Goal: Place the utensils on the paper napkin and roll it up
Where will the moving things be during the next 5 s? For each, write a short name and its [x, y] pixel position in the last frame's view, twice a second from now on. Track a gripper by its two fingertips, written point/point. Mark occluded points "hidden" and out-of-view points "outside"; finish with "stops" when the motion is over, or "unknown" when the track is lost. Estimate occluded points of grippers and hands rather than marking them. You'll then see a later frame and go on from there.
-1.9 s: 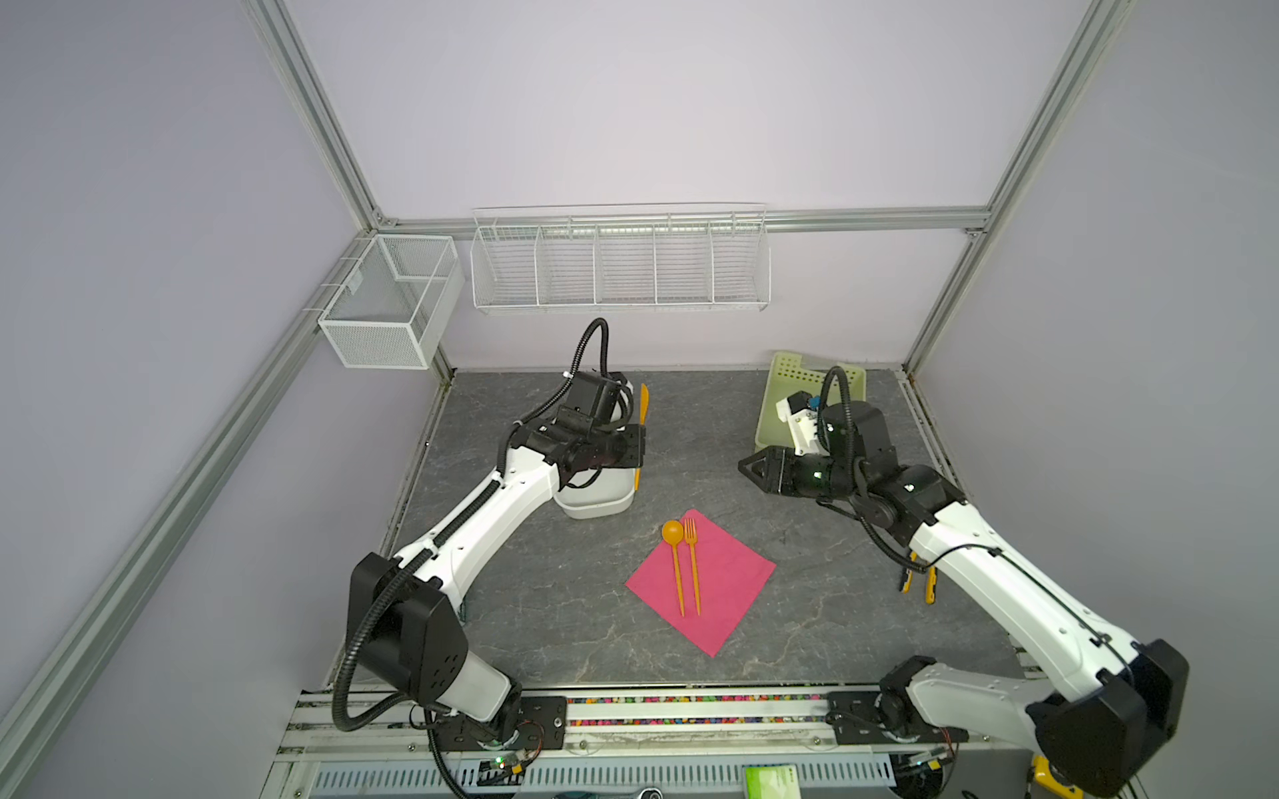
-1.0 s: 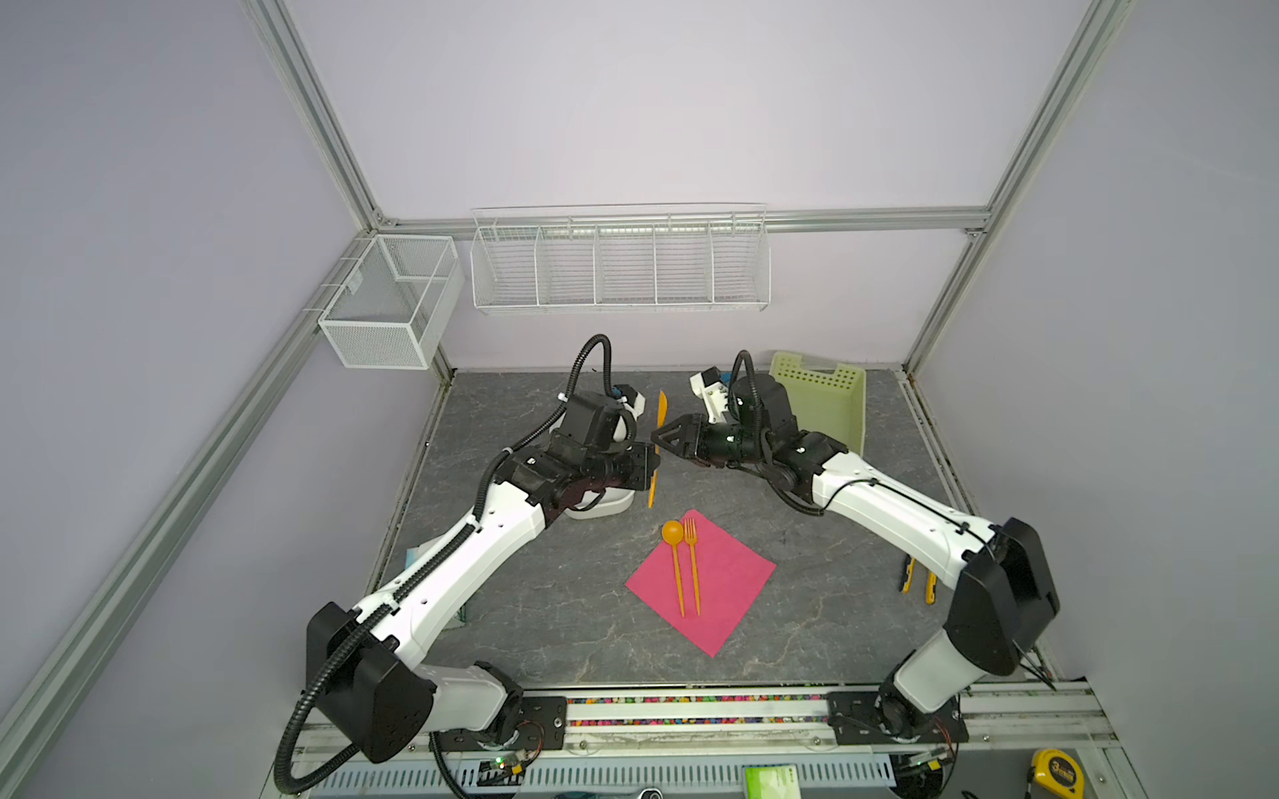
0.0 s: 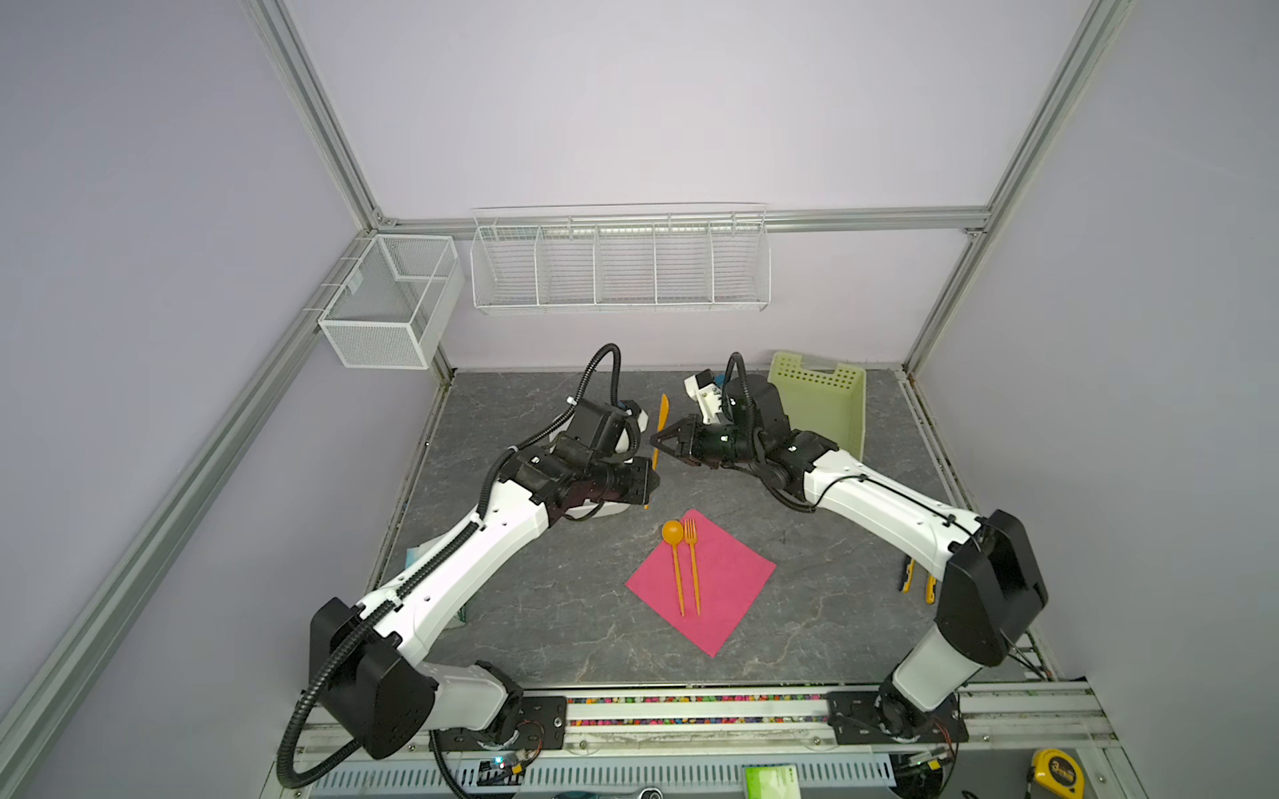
orange plastic knife: [658, 449] [658, 448] [665, 421] [701, 408] [707, 444] [697, 452] [695, 453] [695, 451] [697, 451] [722, 438] [729, 453]
left gripper: [655, 475]/[655, 485] [655, 477]/[655, 485] [669, 457]/[669, 465] [709, 453]/[709, 459] [717, 488]/[717, 496] [710, 490]/[710, 498] [712, 491]/[712, 499] [711, 491]/[712, 500] [706, 479]/[713, 504] [682, 466]/[697, 487] [635, 446]/[635, 458]
right gripper: [652, 435]/[652, 443] [652, 435]/[652, 443] [683, 409]/[683, 417] [735, 427]/[725, 443] [720, 452]/[714, 480] [703, 460]/[697, 483] [697, 464]/[693, 479] [691, 469]/[691, 475] [693, 468]/[693, 474] [720, 456]/[720, 462] [729, 469]/[731, 477]

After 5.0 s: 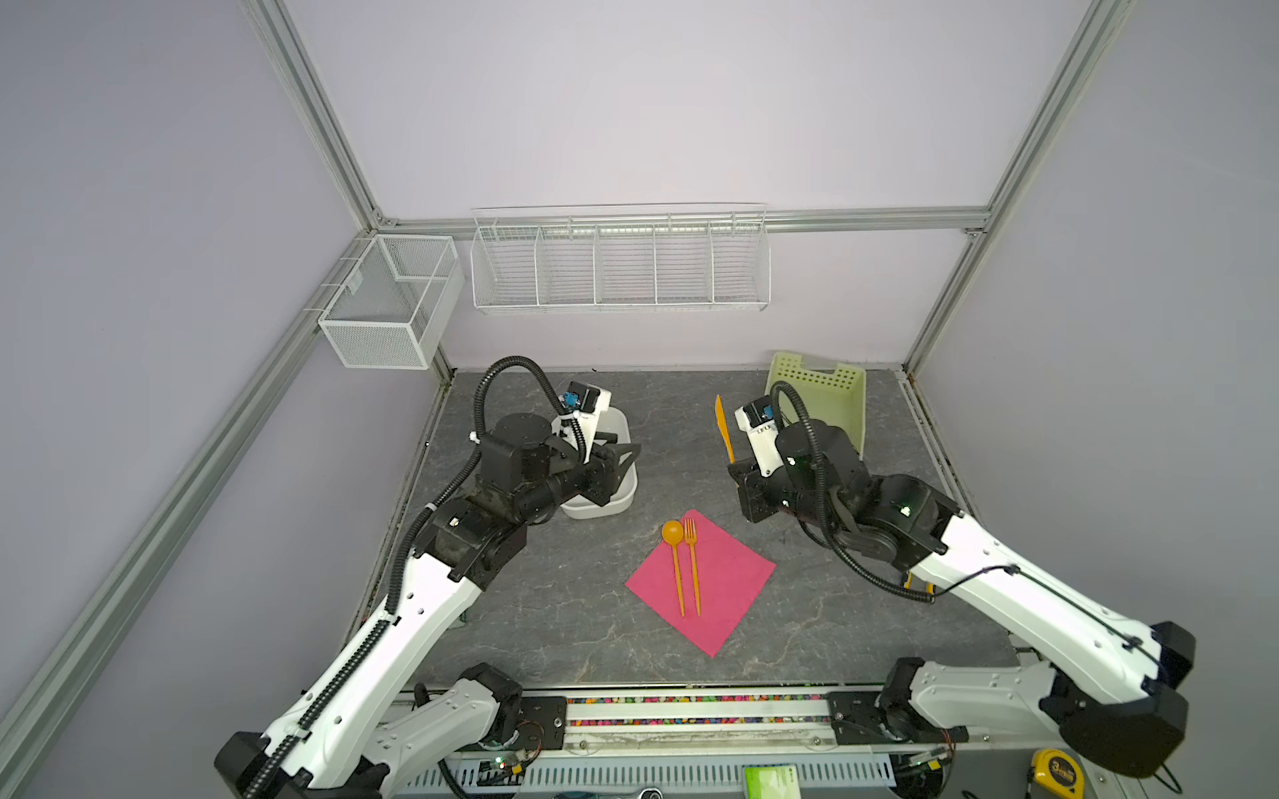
orange plastic knife: [729, 449] [727, 505] [719, 551] [715, 560] stops
left gripper: [637, 445]/[637, 457] [605, 447]/[602, 465] [608, 467]/[602, 485] stops
right gripper: [729, 465]/[731, 473] [725, 515]/[729, 523] [715, 559]/[723, 559] [711, 568]/[719, 568] [708, 572]/[716, 572] [705, 573]/[713, 573] [706, 573]/[714, 573] [708, 573]/[716, 573] [709, 573]/[717, 573] [708, 573]/[719, 573] [701, 565]/[715, 565]

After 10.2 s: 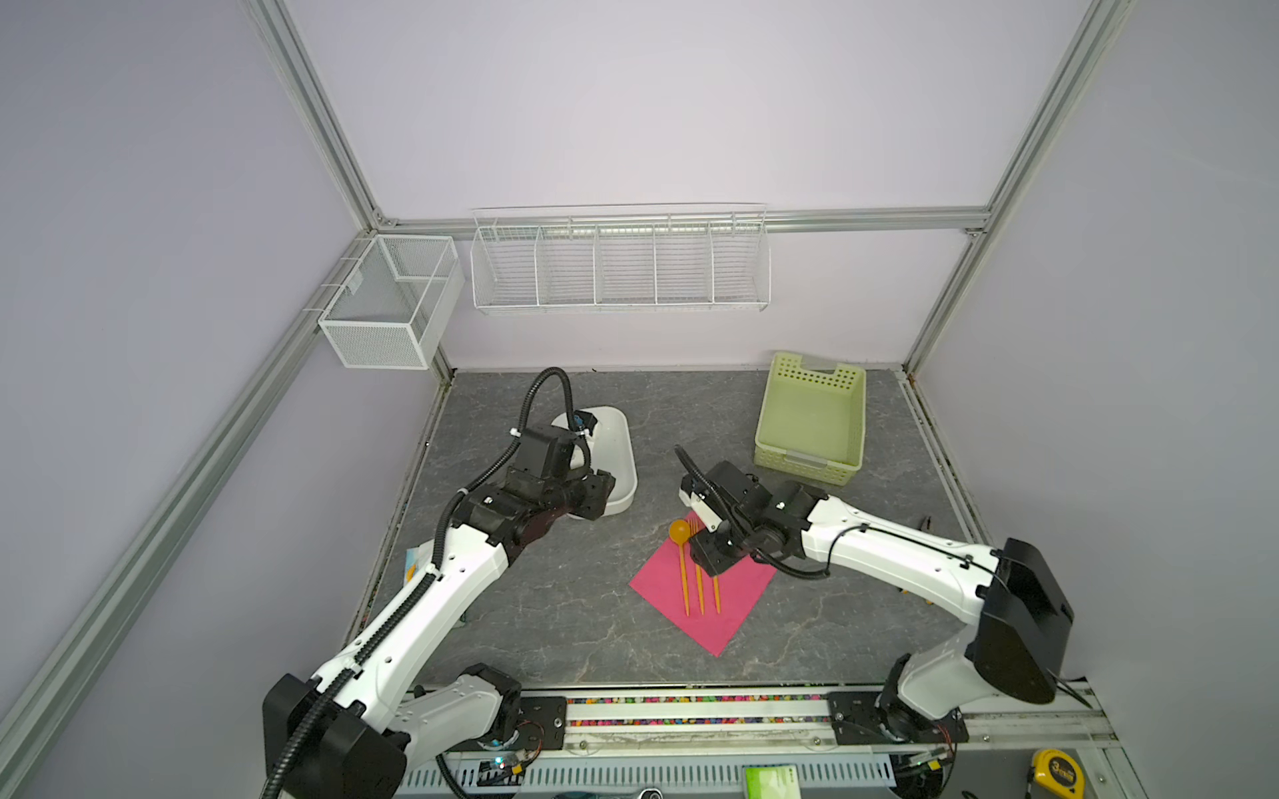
left gripper: [614, 477]/[608, 493] [621, 480]/[617, 495] [629, 482]/[626, 496] [636, 483]/[633, 497] [637, 484]/[635, 498] [645, 489]/[642, 501] [652, 504]/[648, 516] [658, 526]/[654, 537] [662, 533]/[658, 543] [664, 541]/[660, 554] [665, 551]/[661, 565]
right gripper: [697, 565]/[709, 573] [705, 597]/[715, 606] [713, 628]/[721, 639] [719, 654]/[726, 666] [720, 656]/[728, 668] [725, 651]/[731, 663] [727, 643]/[733, 654] [725, 632]/[731, 642] [721, 622]/[727, 632] [711, 616]/[716, 626] [701, 609]/[705, 619]

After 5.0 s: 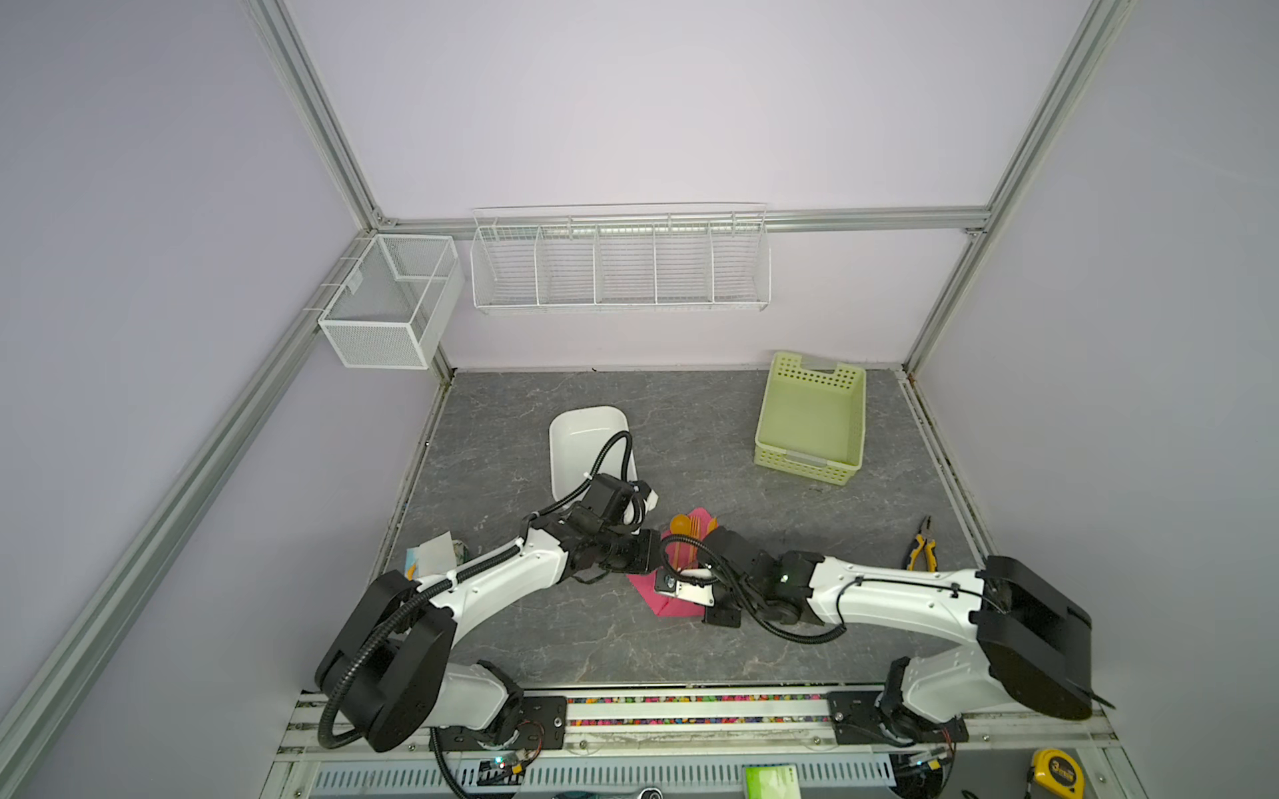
left gripper: [665, 549]/[661, 563] [661, 568]/[657, 579] [659, 574]/[656, 586] [659, 583]/[657, 595] [665, 593]/[663, 604] stops
right gripper: [701, 609]/[705, 619] [702, 610]/[706, 619] [703, 611]/[707, 619] [703, 610]/[707, 619] [702, 608]/[706, 618] [701, 606]/[705, 616] [701, 603]/[705, 613] [701, 601]/[706, 611] [700, 581]/[709, 591] [703, 608]/[708, 617] [713, 603]/[717, 613]

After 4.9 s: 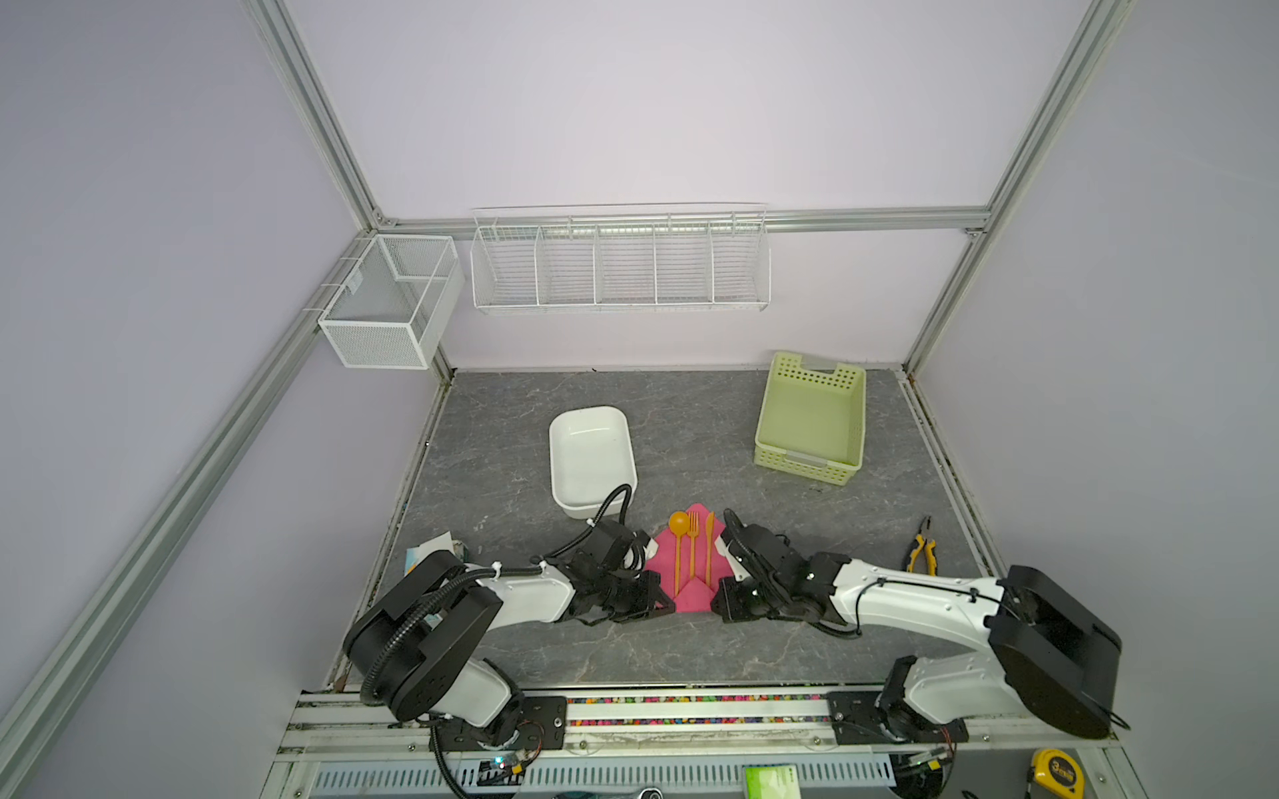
left gripper: [671, 599]/[669, 609] [671, 599]/[669, 609] [671, 599]/[669, 609] [675, 598]/[673, 606] [693, 592]/[691, 599] [707, 587]/[705, 593] stops
right gripper: [712, 603]/[715, 613] [720, 604]/[724, 612] [723, 605]/[727, 613] [720, 603]/[724, 611] [722, 604]/[726, 612] [726, 603]/[730, 611] [741, 589]/[745, 598] [755, 575]/[759, 585] [759, 568]/[765, 578] stops

